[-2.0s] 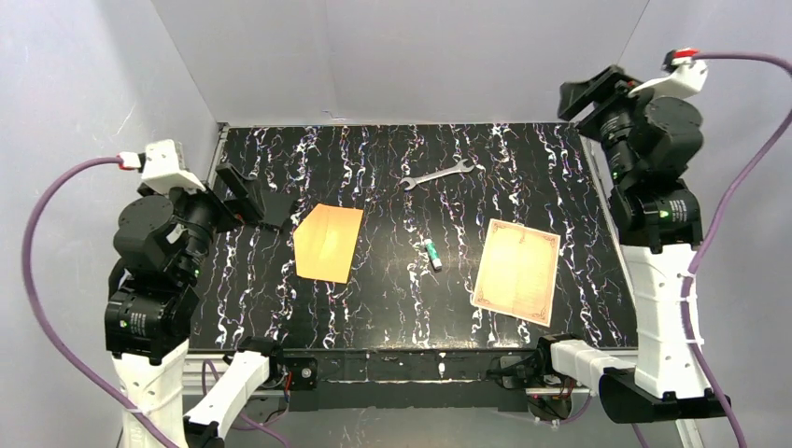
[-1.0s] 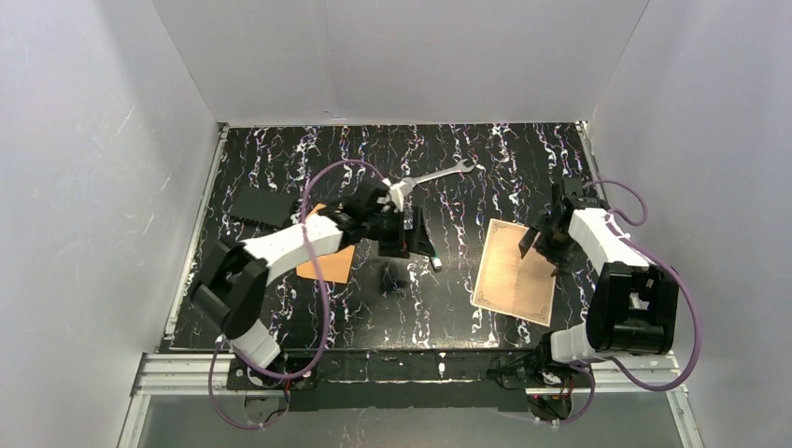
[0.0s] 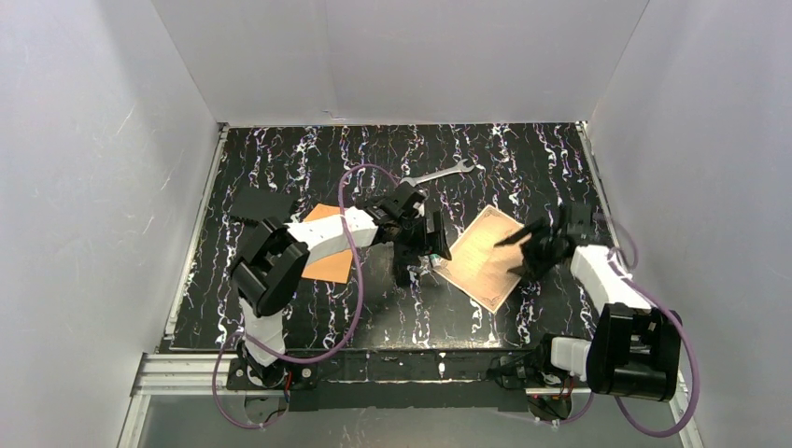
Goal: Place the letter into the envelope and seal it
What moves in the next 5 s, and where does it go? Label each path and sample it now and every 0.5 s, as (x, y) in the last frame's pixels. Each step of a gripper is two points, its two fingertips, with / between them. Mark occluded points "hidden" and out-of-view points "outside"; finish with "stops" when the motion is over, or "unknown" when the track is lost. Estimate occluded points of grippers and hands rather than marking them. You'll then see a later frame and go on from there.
cream letter sheet: (485, 259) (492, 259) (495, 262) (494, 263) (491, 261) (498, 269) (482, 230) (425, 216) (400, 205) (396, 197) (393, 193)
green and white glue stick: (432, 254) (432, 251) hidden (431, 249) (429, 245) (450, 230) hidden (494, 198) (504, 192) stops
robot's left gripper: (422, 265)/(451, 258) (433, 289)/(460, 273) (457, 295)/(478, 273) (460, 290)/(472, 270) (464, 281)/(465, 279) (470, 277)/(471, 276) (470, 227)/(471, 227) (402, 216)/(403, 216) (385, 209)/(387, 209) (381, 203)/(382, 204) (373, 200)/(375, 200)
robot's right gripper: (497, 244)/(509, 268) (505, 233)/(523, 251) (506, 241)/(524, 259) (506, 243)/(523, 261) (508, 246)/(525, 264) (510, 227)/(529, 245) (492, 165)/(510, 175) (502, 167)/(519, 180) (512, 160)/(527, 172) (507, 173)/(522, 183) (498, 180)/(511, 192)

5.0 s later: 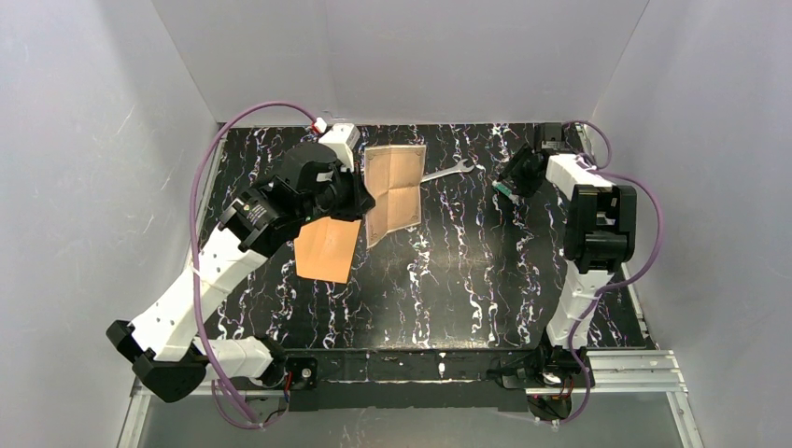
cream letter sheet: (394, 192) (391, 205) (411, 224) (436, 254) (435, 255) (417, 213) (415, 147) (420, 112) (422, 120) (421, 139) (415, 160)
robot's left gripper: (373, 200)/(375, 200) (378, 212)/(379, 213) (377, 234)/(378, 236) (380, 247)/(380, 249) (383, 253)/(383, 255) (360, 194)/(386, 227) (402, 159)/(418, 184) (394, 155)/(396, 168) (387, 145)/(388, 146) (378, 145)/(379, 146) (384, 139)/(384, 139)
robot's right gripper: (499, 180)/(512, 191) (484, 153)/(502, 163) (441, 184)/(442, 155) (432, 218)/(427, 191) (417, 224)/(416, 216) (415, 167)/(415, 167) (455, 72)/(455, 72) (487, 64)/(487, 64) (476, 76)/(476, 76) (475, 98)/(488, 73) (441, 123)/(449, 84)

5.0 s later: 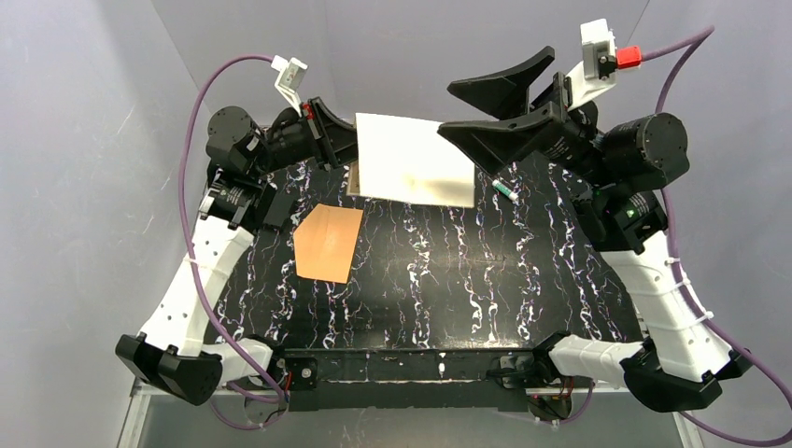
cream letter sheet: (415, 160) (400, 222) (396, 234) (397, 235) (397, 235) (398, 232) (400, 208) (400, 140) (395, 100) (390, 98) (384, 96)
robot's left gripper: (384, 139)/(384, 140) (381, 192)/(381, 193) (380, 206)/(380, 206) (380, 207)/(380, 208) (381, 205)/(380, 205) (381, 203)/(381, 204) (359, 172)/(364, 194) (320, 153)/(346, 166) (347, 124)/(351, 127) (343, 112)/(338, 116) (354, 117)/(348, 112)
robot's right gripper: (441, 122)/(449, 84) (405, 174)/(409, 155) (406, 197)/(407, 189) (400, 191)/(400, 185) (400, 193)/(398, 188) (395, 194)/(395, 191) (403, 172)/(403, 172) (428, 101)/(428, 101) (435, 72)/(435, 72) (431, 74)/(431, 74) (423, 74)/(423, 74)

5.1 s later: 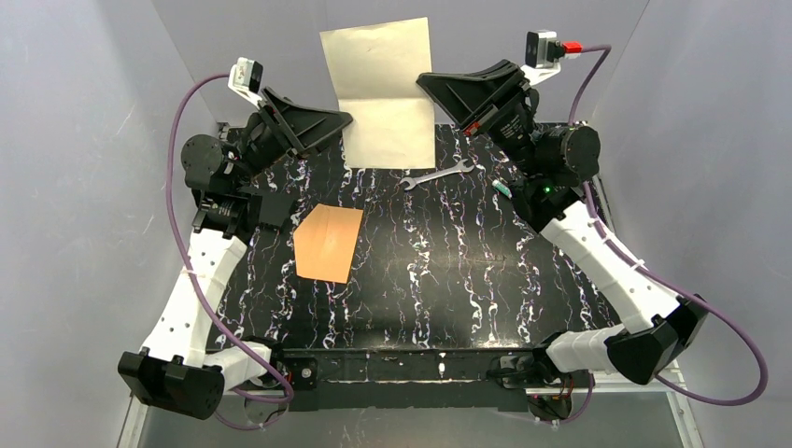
cream letter sheet: (382, 95) (377, 99) (382, 105) (391, 129) (394, 162) (392, 182) (388, 186) (384, 177) (384, 169) (394, 154) (396, 185)
robot's left gripper: (356, 118)/(350, 113) (352, 117)/(348, 116) (355, 126)/(355, 126) (363, 143)/(362, 143) (366, 143)/(365, 143) (365, 172)/(364, 173) (363, 170)/(363, 171) (361, 161)/(360, 162) (358, 152)/(358, 153) (334, 168)/(344, 183) (328, 161)/(345, 183)
robot's right gripper: (421, 73)/(421, 73) (415, 74)/(415, 74) (416, 73)/(416, 73) (419, 100)/(416, 82) (420, 141)/(417, 118) (401, 132)/(409, 123) (407, 173)/(410, 162) (414, 158)/(412, 155) (415, 151)/(415, 151) (438, 126)/(438, 126) (403, 181)/(403, 181)

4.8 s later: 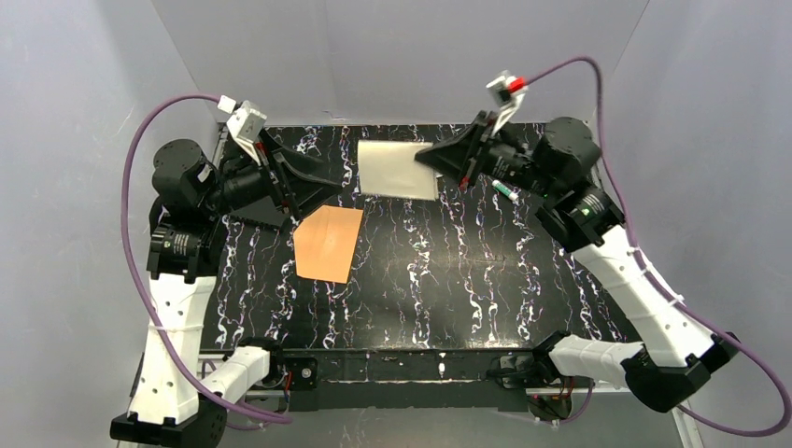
cream letter sheet: (397, 170) (392, 216) (389, 241) (390, 230) (393, 196) (395, 153) (396, 134) (392, 143) (403, 184) (395, 209) (398, 204)
robot's left gripper: (325, 162)/(342, 184) (359, 194)/(363, 210) (381, 221)/(380, 226) (384, 223)/(384, 224) (383, 179)/(383, 179) (376, 126)/(377, 126) (376, 120)/(376, 120) (376, 129)/(376, 129) (312, 217)/(340, 202) (288, 264)/(313, 242) (291, 241)/(306, 223)
robot's right gripper: (415, 154)/(415, 154) (401, 206)/(401, 206) (397, 216)/(397, 216) (395, 218)/(394, 210) (423, 180)/(432, 178) (413, 144)/(413, 151) (410, 137)/(410, 137) (400, 146)/(400, 146) (408, 185)/(408, 185) (399, 210)/(399, 210) (403, 197)/(403, 197)

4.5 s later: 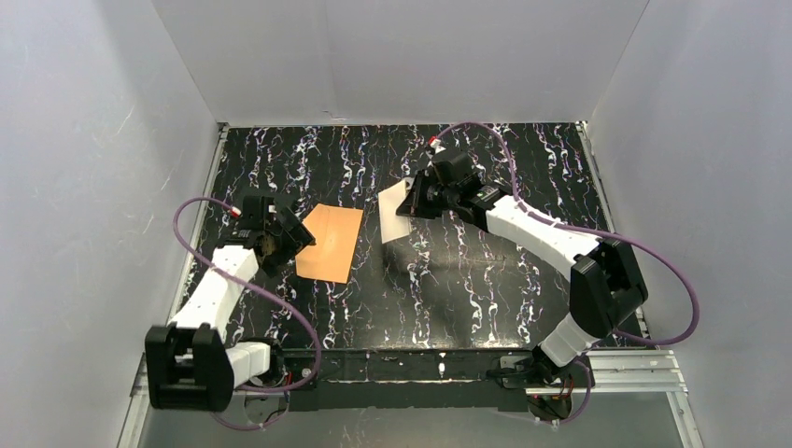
cream letter sheet: (395, 210) (398, 203) (402, 196) (411, 188) (441, 201) (436, 210) (443, 213) (441, 214) (443, 216) (446, 257) (451, 296)
orange envelope: (328, 244) (334, 241) (340, 238) (358, 238) (400, 291) (402, 293) (403, 293) (405, 293) (416, 294) stops
robot's left gripper: (288, 264)/(313, 242) (293, 240)/(307, 222) (315, 223)/(317, 221) (339, 214)/(340, 214) (382, 246)/(387, 246) (385, 249)/(394, 252) (389, 324)/(401, 333) (391, 326)/(407, 333) (382, 294)/(401, 297) (384, 291)/(403, 294) (386, 312)/(395, 312)
robot's right gripper: (398, 211)/(398, 211) (404, 197)/(404, 197) (405, 193)/(405, 193) (413, 189)/(413, 189) (444, 200)/(444, 200) (439, 210)/(439, 210) (447, 213)/(447, 213) (442, 213)/(442, 213) (447, 207)/(447, 207) (449, 259)/(449, 259) (458, 295)/(458, 295)

